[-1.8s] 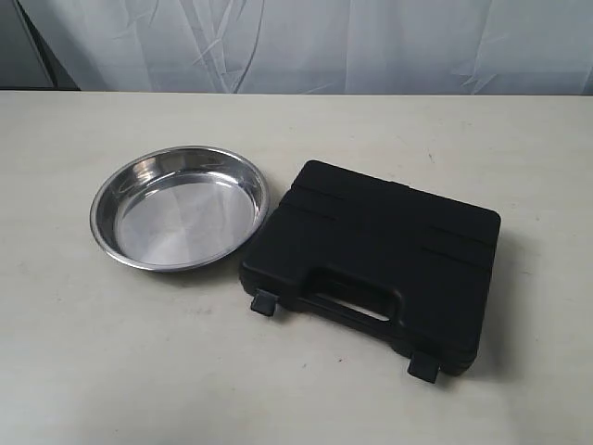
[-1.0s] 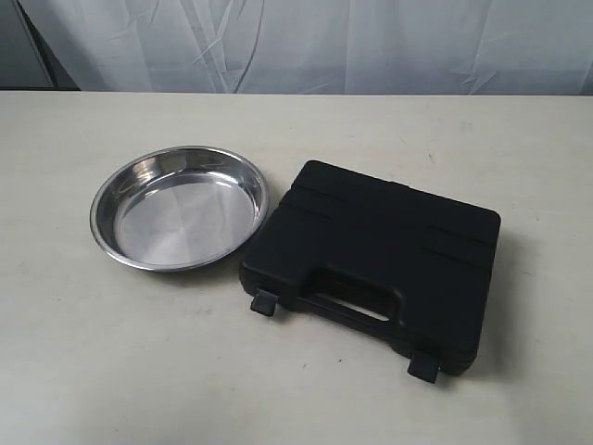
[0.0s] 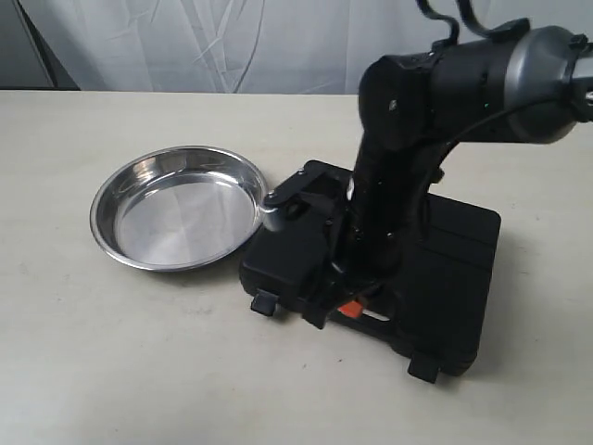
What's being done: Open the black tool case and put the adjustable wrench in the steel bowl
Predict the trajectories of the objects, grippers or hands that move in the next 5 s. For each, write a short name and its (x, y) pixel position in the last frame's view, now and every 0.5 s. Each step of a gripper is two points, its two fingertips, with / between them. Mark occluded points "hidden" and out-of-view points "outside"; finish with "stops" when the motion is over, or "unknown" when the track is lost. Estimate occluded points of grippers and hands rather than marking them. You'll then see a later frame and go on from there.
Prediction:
black tool case: (372, 264) (372, 264) (372, 264) (377, 263) (398, 259) (419, 255) (437, 236) (435, 257) (434, 263) stops
robot's right gripper: (344, 316)/(344, 316) (333, 315)/(345, 301) (334, 324)/(352, 303) (337, 325)/(351, 308) (341, 298)/(354, 281) (406, 170)/(417, 156) (487, 99)/(494, 90) (557, 75)/(557, 75) (373, 202)/(373, 202) (470, 202)/(470, 202) (394, 251)/(394, 251)

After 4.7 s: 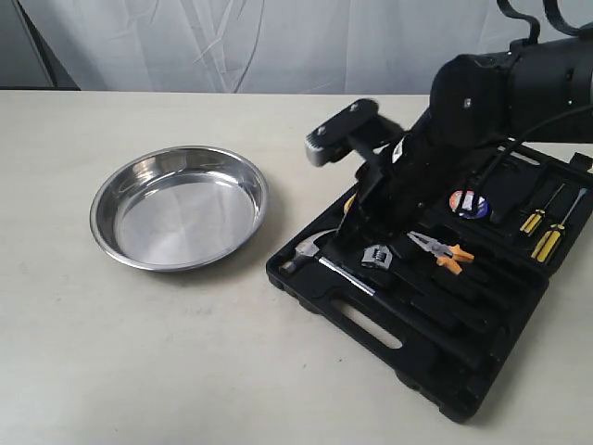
black-handled adjustable wrench: (418, 282) (418, 282) (418, 282) (418, 282) (418, 281) (419, 281) (421, 282) (423, 278) (426, 272) (348, 194) (258, 191)
robot's right gripper: (363, 231)/(363, 231) (413, 252)/(413, 252) (400, 280)/(424, 265) (397, 291)/(425, 272) (401, 290)/(422, 270) (402, 294)/(424, 273) (403, 295)/(424, 273) (409, 298)/(421, 284) (405, 277)/(420, 264) (339, 205)/(356, 195) (208, 224)/(216, 209)

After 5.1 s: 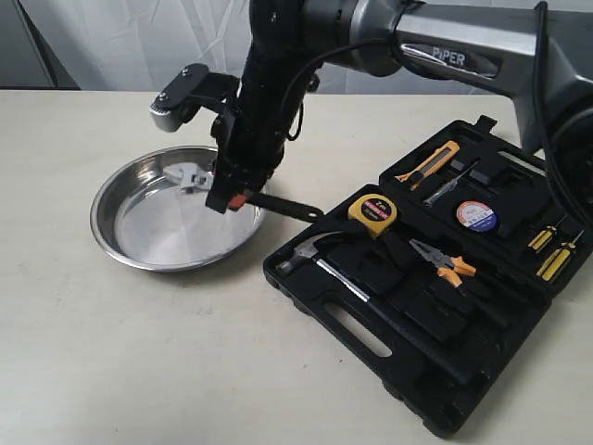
black-handled adjustable wrench: (241, 195) (218, 199) (196, 204) (192, 215) stops
robot's right gripper: (224, 209)/(233, 194) (133, 163)/(147, 150) (158, 214)/(170, 202) (170, 212)/(190, 196) (168, 194)/(168, 194) (267, 223)/(267, 223) (393, 346)/(393, 346) (532, 197)/(532, 197) outside outside outside

